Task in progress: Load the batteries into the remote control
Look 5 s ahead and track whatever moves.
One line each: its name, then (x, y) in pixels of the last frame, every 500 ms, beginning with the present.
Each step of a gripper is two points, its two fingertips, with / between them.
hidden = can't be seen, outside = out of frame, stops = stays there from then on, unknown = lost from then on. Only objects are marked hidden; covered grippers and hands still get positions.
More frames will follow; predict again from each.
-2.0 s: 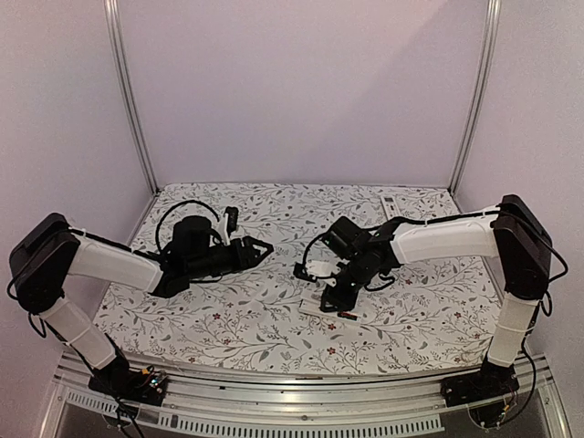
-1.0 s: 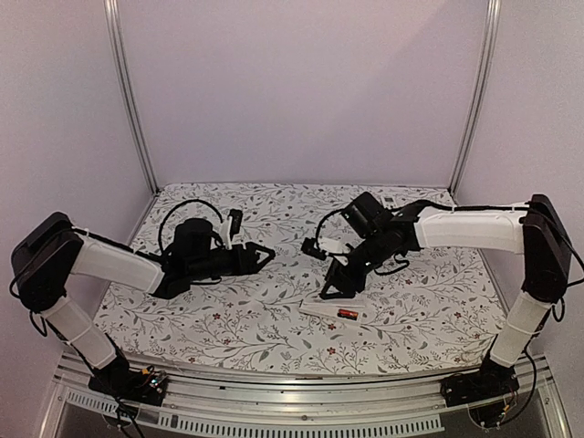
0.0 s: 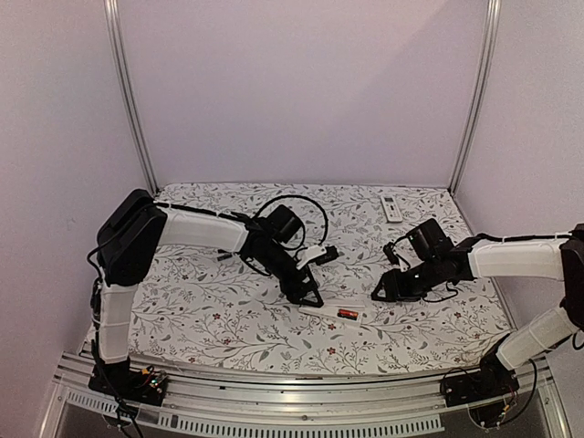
robot's left gripper: (316, 290)/(321, 306) (316, 301)/(320, 312) (318, 305)/(320, 311) (314, 307)/(316, 313) (317, 308)/(318, 317) (317, 303)/(318, 312) (318, 303)/(319, 312) (318, 301)/(319, 311) (319, 297)/(320, 318) (301, 298)/(303, 320) (287, 305)/(290, 319)
robot's right gripper: (372, 297)/(387, 297) (371, 309)/(384, 312) (364, 315)/(375, 319) (362, 314)/(373, 318) (367, 294)/(378, 299) (364, 300)/(370, 304) (364, 299)/(367, 302) stops

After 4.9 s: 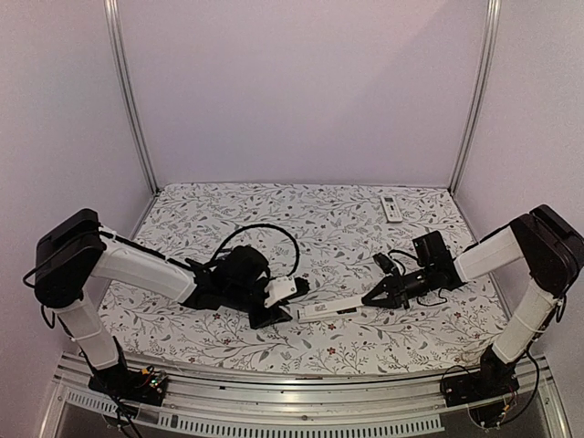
robot's left gripper: (287, 305)/(290, 319) (290, 306)/(294, 323) (296, 307)/(300, 326) (302, 308)/(305, 324) (307, 308)/(309, 321) (308, 311)/(310, 321) (308, 310)/(310, 323) (308, 311)/(310, 323) (309, 310)/(311, 322) (308, 310)/(310, 325) (315, 302)/(319, 320)

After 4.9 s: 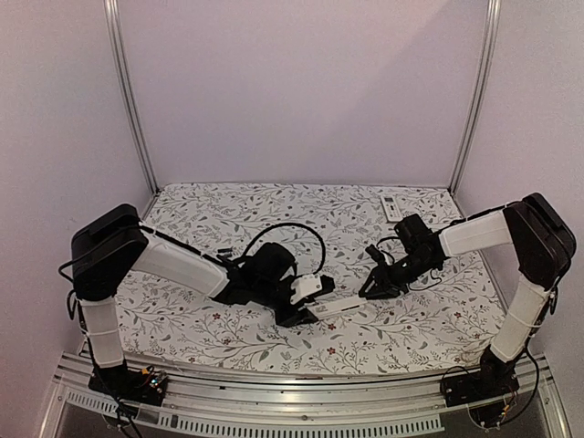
robot's left gripper: (313, 303)/(316, 321) (331, 303)/(334, 318) (332, 307)/(334, 317) stops
robot's right gripper: (360, 294)/(366, 296) (360, 297)/(365, 299) (359, 296)/(364, 298) (363, 297)/(369, 299) (368, 302)/(372, 304) (363, 303)/(364, 303) (357, 304)/(362, 306) (357, 280)/(365, 282) (383, 292)/(383, 292) (363, 307)/(363, 307) (374, 299)/(374, 299)

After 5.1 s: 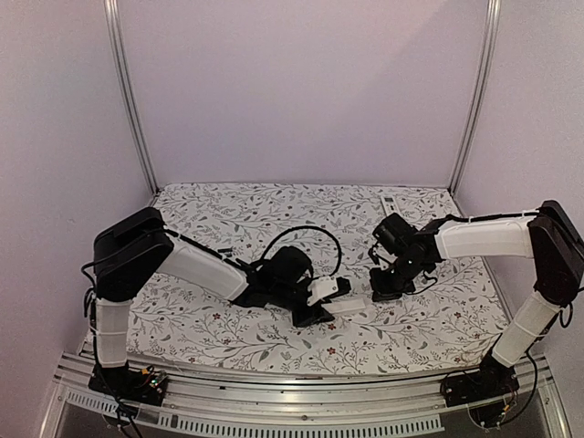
robot's left gripper: (329, 306)/(332, 320) (311, 303)/(315, 323) (304, 308)/(306, 320) (305, 310)/(306, 319) (306, 310)/(307, 319) (308, 305)/(310, 327) (278, 279)/(287, 305) (255, 260)/(273, 281) (255, 259)/(273, 280) (244, 245)/(265, 265) (243, 245)/(264, 265)
robot's right gripper: (374, 299)/(374, 299) (371, 297)/(373, 297) (372, 301)/(372, 301) (362, 310)/(362, 310) (366, 308)/(366, 308) (380, 290)/(381, 290) (334, 288)/(334, 288) (306, 296)/(306, 296) (306, 302)/(309, 300) (307, 324)/(311, 298) (311, 330)/(312, 301)

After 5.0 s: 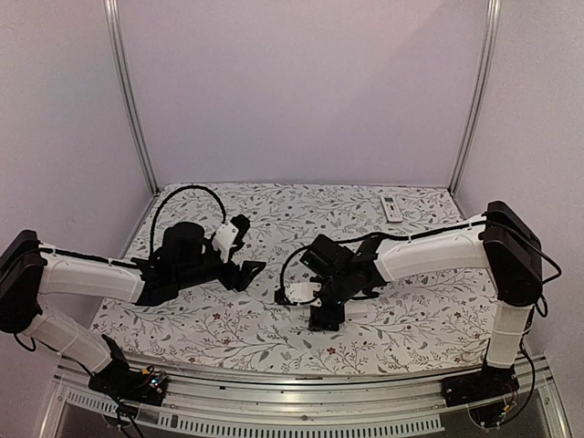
long white remote control: (336, 311) (339, 314) (327, 279) (311, 221) (297, 201) (296, 202) (289, 210) (272, 258) (269, 271) stops
white battery cover: (336, 309) (339, 312) (327, 278) (312, 219) (299, 200) (298, 201) (294, 202) hidden hidden hidden hidden
robot's left gripper: (243, 245)/(264, 265) (242, 247)/(263, 266) (238, 235)/(257, 256) (280, 212)/(294, 244) (312, 209)/(314, 225) (312, 214)/(313, 224) (286, 222)/(294, 225) (258, 278)/(266, 281) (259, 280)/(272, 285) (257, 247)/(276, 253) (240, 225)/(263, 232)
robot's right gripper: (311, 330)/(312, 301) (308, 322)/(308, 313) (291, 288)/(292, 278) (273, 182)/(276, 171) (270, 173)/(272, 163) (273, 178)/(275, 165) (324, 146)/(350, 130) (350, 189)/(383, 181) (355, 213)/(388, 203) (377, 194)/(409, 186) (384, 193)/(412, 191)

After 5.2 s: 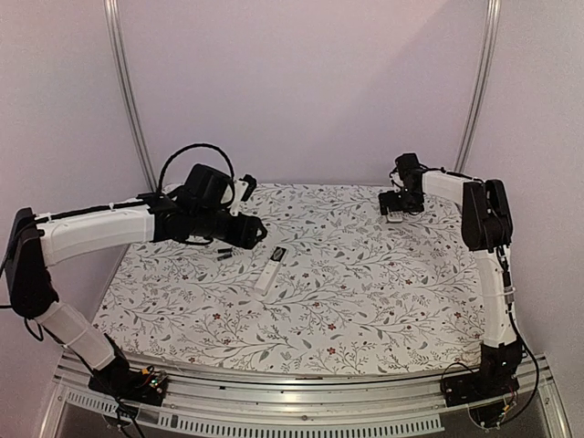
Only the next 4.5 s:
white remote with display and buttons: (391, 208) (384, 213) (352, 200) (307, 239) (299, 253) (293, 255) (289, 261) (286, 265) (294, 252) (296, 250)
robot's left gripper: (243, 226)/(265, 233) (245, 222)/(267, 230) (228, 197)/(250, 213) (245, 210)/(258, 260) (262, 241)/(261, 273) (263, 232)/(262, 257) (272, 254)/(271, 261) (274, 261)/(273, 270) (274, 263)/(277, 270) (278, 264)/(281, 269)
robot's right gripper: (382, 210)/(408, 208) (387, 215)/(398, 214) (353, 210)/(361, 203) (318, 257)/(318, 242) (313, 271)/(314, 254) (306, 273)/(306, 256) (308, 275)/(308, 259) (306, 276)/(306, 243) (340, 270)/(336, 212) (326, 265)/(315, 217)

